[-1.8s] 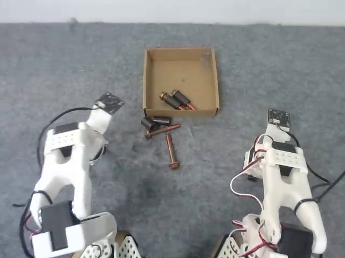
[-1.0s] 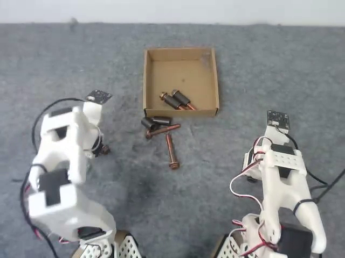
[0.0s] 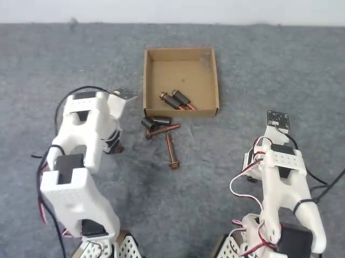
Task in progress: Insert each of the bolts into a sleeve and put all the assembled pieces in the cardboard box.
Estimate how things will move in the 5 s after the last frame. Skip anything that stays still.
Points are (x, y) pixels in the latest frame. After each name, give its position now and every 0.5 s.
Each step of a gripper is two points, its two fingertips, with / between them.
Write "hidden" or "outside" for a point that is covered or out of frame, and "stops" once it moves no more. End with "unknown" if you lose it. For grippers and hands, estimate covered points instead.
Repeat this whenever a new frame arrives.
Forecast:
copper bolt: (106, 147) hidden hidden hidden hidden hidden hidden (115, 134) (113, 142) (111, 149) (107, 152)
left gripper: (100, 144)/(109, 152) (116, 141)/(126, 149) (118, 129)/(129, 137) (116, 126)/(128, 134) (114, 124)/(126, 132) (114, 122)/(125, 130) (115, 123)/(124, 129) (115, 126)/(122, 128) (112, 132)/(119, 134) (110, 138)/(117, 140) (107, 141)/(114, 143)
right gripper: (248, 174)/(258, 175) (248, 174)/(258, 175) (248, 174)/(258, 175) (248, 174)/(258, 175) (248, 174)/(258, 175) (248, 174)/(258, 175) (248, 174)/(258, 175) (248, 174)/(258, 175) (248, 171)/(258, 173) (248, 169)/(258, 170) (230, 117)/(240, 115)

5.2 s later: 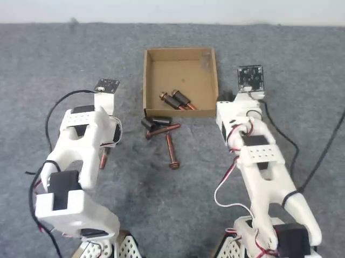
copper bolt: (106, 153) (106, 153) (106, 153) (106, 153) (106, 153) (106, 153) (109, 148) (120, 130) hidden (169, 91) (180, 101)
black sleeve: hidden (222, 75) (218, 68) (206, 82) (196, 103) (197, 120) (197, 128) (183, 134) stops
left gripper: (106, 142)/(113, 144) (106, 142)/(113, 144) (106, 142)/(113, 144) (106, 142)/(113, 144) (106, 142)/(113, 144) (106, 142)/(113, 144) (108, 137)/(115, 139) (121, 114)/(128, 115) (140, 90)/(147, 91) (164, 87)/(172, 88) (175, 95)/(184, 98)
right gripper: (222, 96)/(232, 94) (217, 74)/(228, 73) (212, 67)/(223, 66) (200, 80)/(212, 78) (190, 102)/(202, 98) (191, 119)/(203, 117) (191, 126)/(203, 123) (177, 133)/(189, 128) stops

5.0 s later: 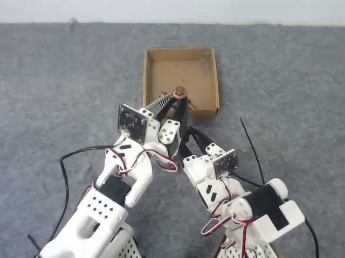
copper bolt: (180, 101) (179, 106) (179, 106) (179, 106) (179, 107) (180, 111) (182, 117) (186, 122) (187, 124) stops
left gripper: (175, 95)/(184, 98) (174, 100)/(183, 104) (174, 100)/(183, 104) (174, 99)/(183, 103) (174, 101)/(183, 104) (175, 105)/(184, 109) (178, 111)/(186, 115) (181, 117)/(190, 120) (182, 118)/(191, 121) (183, 117)/(197, 121) (184, 116)/(199, 121)
right gripper: (177, 133)/(189, 128) (178, 132)/(190, 128) (179, 132)/(191, 127) (179, 131)/(191, 126) (180, 130)/(192, 125) (180, 130)/(192, 126) (181, 130)/(193, 126) (183, 129)/(195, 125) stops

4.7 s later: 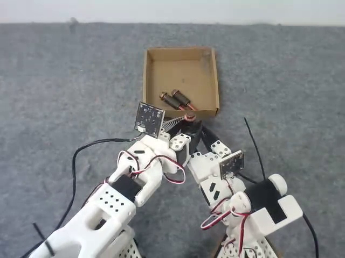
copper bolt: (188, 124) (188, 127) (190, 128) (192, 128) (194, 122) (199, 108) (204, 94) (196, 81) (195, 85) (195, 95) (195, 95)
black sleeve: hidden hidden hidden (193, 129) (194, 122) (199, 108) (204, 94) (196, 80) (193, 83) hidden hidden
left gripper: (184, 117)/(201, 121) (183, 116)/(198, 120) (181, 110)/(196, 115) (160, 102)/(175, 105) (125, 108)/(140, 107) (110, 125)/(124, 123) (95, 143)/(108, 139) (95, 144)/(101, 143) stops
right gripper: (185, 129)/(197, 125) (185, 129)/(197, 125) (186, 128)/(198, 124) (187, 127)/(199, 123) (189, 121)/(201, 117) (193, 106)/(206, 103) (198, 92)/(211, 89) (190, 78)/(202, 76) (188, 84)/(199, 80) (188, 95)/(198, 89) (187, 96)/(198, 88)

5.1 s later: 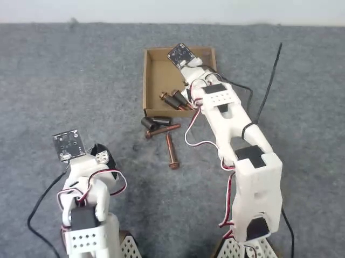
left gripper: (95, 144)/(99, 144) (93, 144)/(97, 144) (92, 145)/(96, 145) (92, 147)/(97, 145) (93, 148)/(97, 146) (87, 149)/(92, 146) (81, 149)/(85, 146) stops
right gripper: (186, 96)/(198, 88) (186, 96)/(197, 89) (180, 103)/(191, 95) (170, 112)/(181, 105) (159, 122)/(170, 114) (154, 125)/(165, 117) (150, 127)/(160, 118) (146, 128)/(157, 118) (145, 128)/(155, 119) (145, 129)/(155, 121) (154, 128)/(162, 121)

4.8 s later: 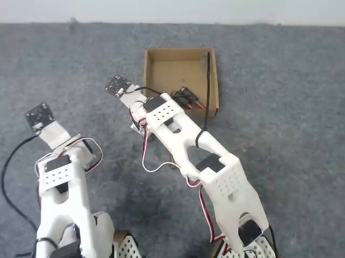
copper bolt: (163, 133) (164, 134) (164, 135) (164, 135) (164, 135) (164, 135) (164, 135) (164, 135) (165, 135) (164, 135) (137, 128)
left gripper: (79, 147)/(84, 144) (81, 147)/(86, 143) (83, 146)/(88, 142) (86, 147)/(92, 143) (103, 148)/(112, 146) (132, 149)/(145, 151) (147, 141)/(160, 146) (151, 138)/(163, 145) (153, 138)/(164, 145) (149, 135)/(155, 144) (117, 124)/(122, 136)
right gripper: (146, 129)/(155, 122) (165, 126)/(174, 121) (184, 128)/(194, 123) (206, 142)/(216, 138) (225, 145)/(235, 142) stops

